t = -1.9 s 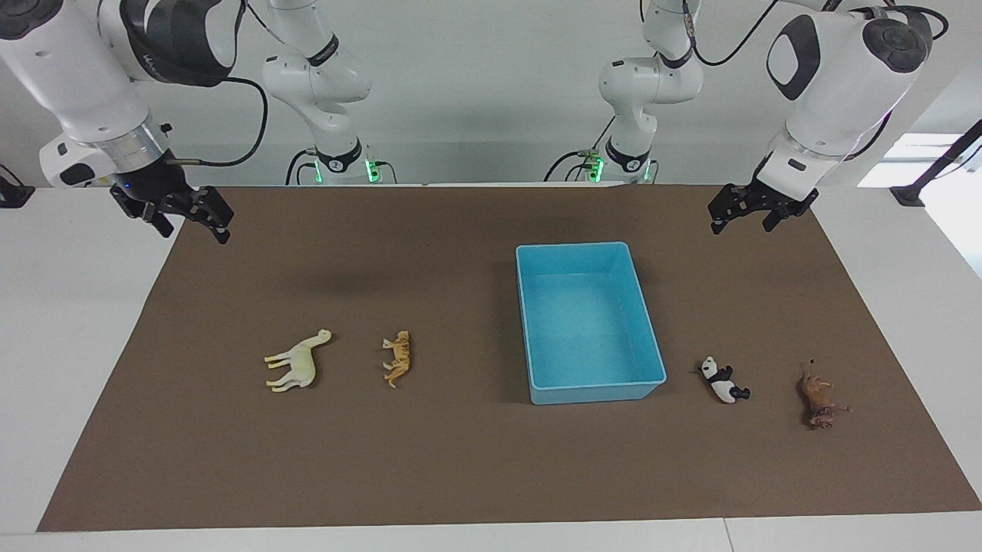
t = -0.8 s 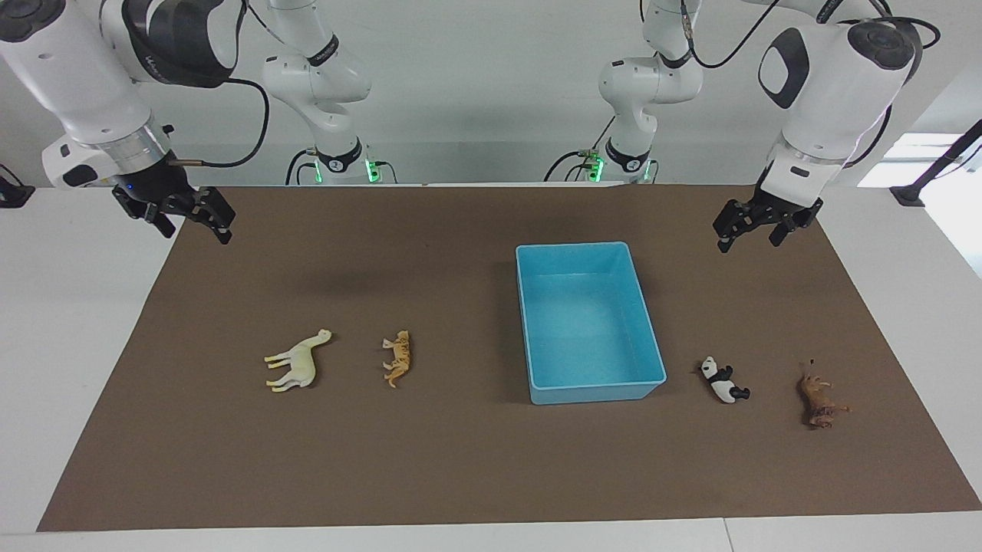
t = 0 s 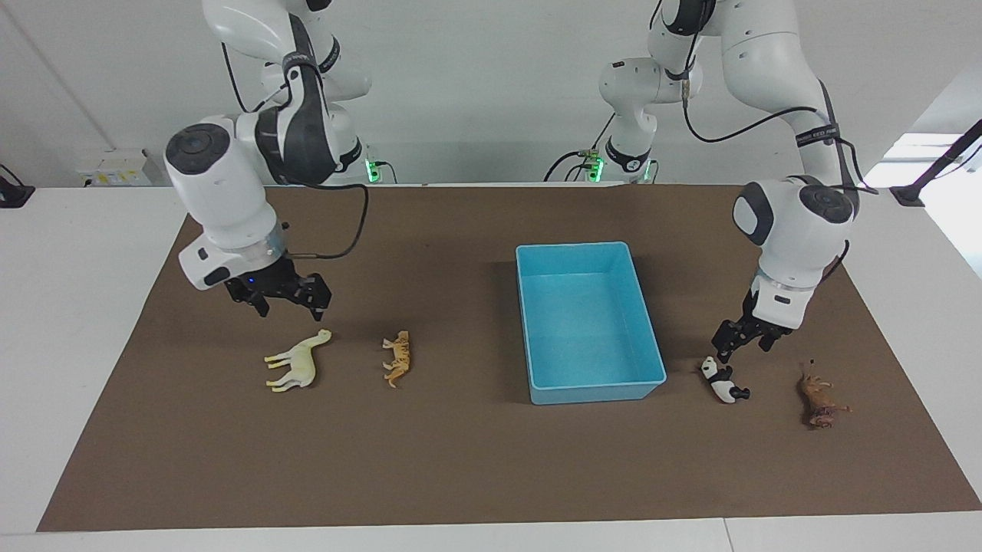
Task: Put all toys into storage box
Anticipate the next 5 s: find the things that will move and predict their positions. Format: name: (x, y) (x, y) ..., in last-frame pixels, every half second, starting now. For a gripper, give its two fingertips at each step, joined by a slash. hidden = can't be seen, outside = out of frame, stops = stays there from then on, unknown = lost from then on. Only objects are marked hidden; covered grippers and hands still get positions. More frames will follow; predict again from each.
orange toy tiger: (399, 357) (399, 357) (399, 357) (399, 357) (397, 360) (394, 362) (451, 321) (559, 302) (566, 321) stops
toy panda: (723, 382) (723, 382) (723, 382) (733, 372) (632, 322) (580, 295) (569, 290) stops
robot's left gripper: (726, 363)/(765, 351) (711, 388)/(747, 376) (710, 389)/(736, 380) (727, 378)/(748, 370) (618, 327)/(640, 317) (619, 312)/(660, 296) (782, 345)/(831, 332) (816, 381)/(866, 371) (830, 395)/(879, 386) (815, 402)/(861, 393) (813, 401)/(859, 392)
robot's right gripper: (268, 314)/(317, 318) (346, 351)/(392, 354) (370, 363)/(415, 364) (377, 362)/(419, 363) (383, 365)/(411, 365) (389, 365)/(405, 365) (433, 321)/(453, 321) (568, 302)/(586, 298) (564, 307)/(598, 302) (504, 311)/(553, 314) (359, 342)/(410, 349)

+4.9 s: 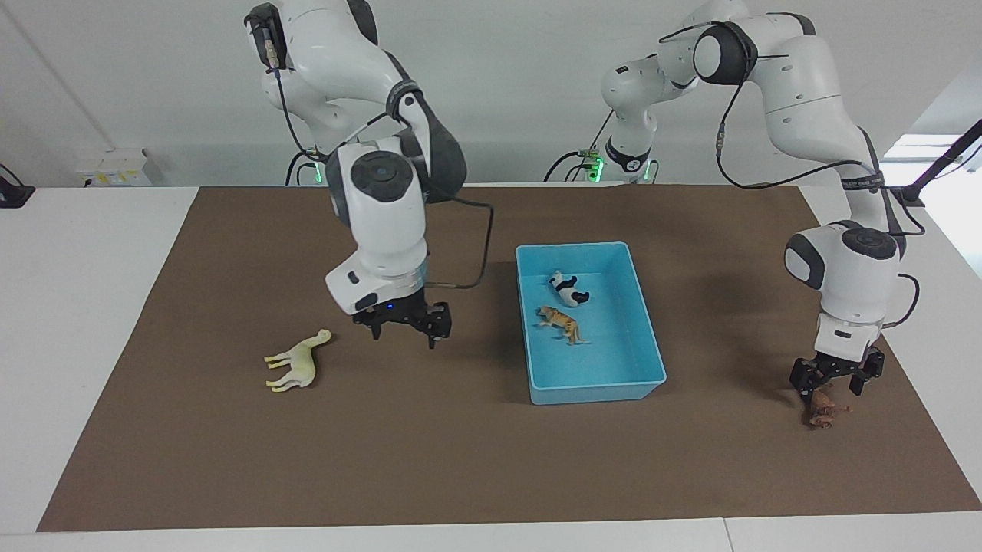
cream toy horse: (299, 362) (299, 362) (299, 362) (299, 362) (299, 362) (296, 364) (299, 366) (356, 337) (539, 307) (576, 320) (578, 320)
brown toy lion: (819, 400) (819, 400) (824, 400) (826, 405) (794, 383) (673, 342) (607, 335) stops
robot's left gripper: (814, 401)/(860, 393) (804, 396)/(849, 388) (809, 399)/(834, 395) (813, 403)/(826, 400) (791, 389)/(801, 385) (644, 336)/(655, 330) (582, 319)/(610, 304) (655, 281)/(695, 265) (699, 236)/(746, 227) (696, 232)/(743, 224) (694, 219)/(744, 218)
robot's right gripper: (379, 337)/(429, 345) (255, 360)/(304, 361) (265, 355)/(312, 352) (270, 363)/(317, 357) (270, 372)/(316, 366) (277, 375)/(316, 370) (290, 379)/(311, 375) (347, 344)/(372, 342) (529, 315)/(551, 310) (574, 316)/(604, 311) (491, 317)/(542, 320)

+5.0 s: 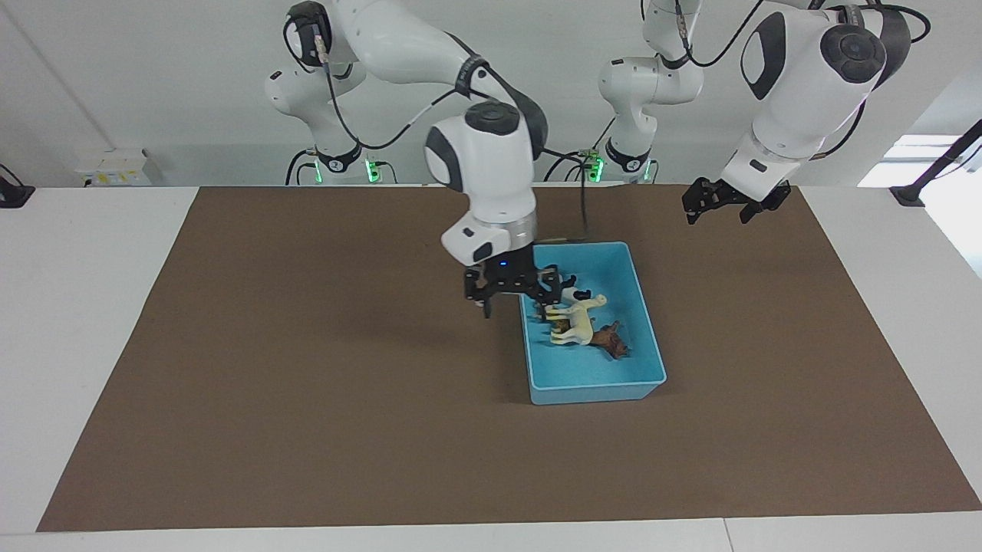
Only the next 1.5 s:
robot's right gripper: (491, 317)/(542, 320) (251, 333)/(310, 330) (191, 260)/(246, 258) (189, 230)/(245, 228)

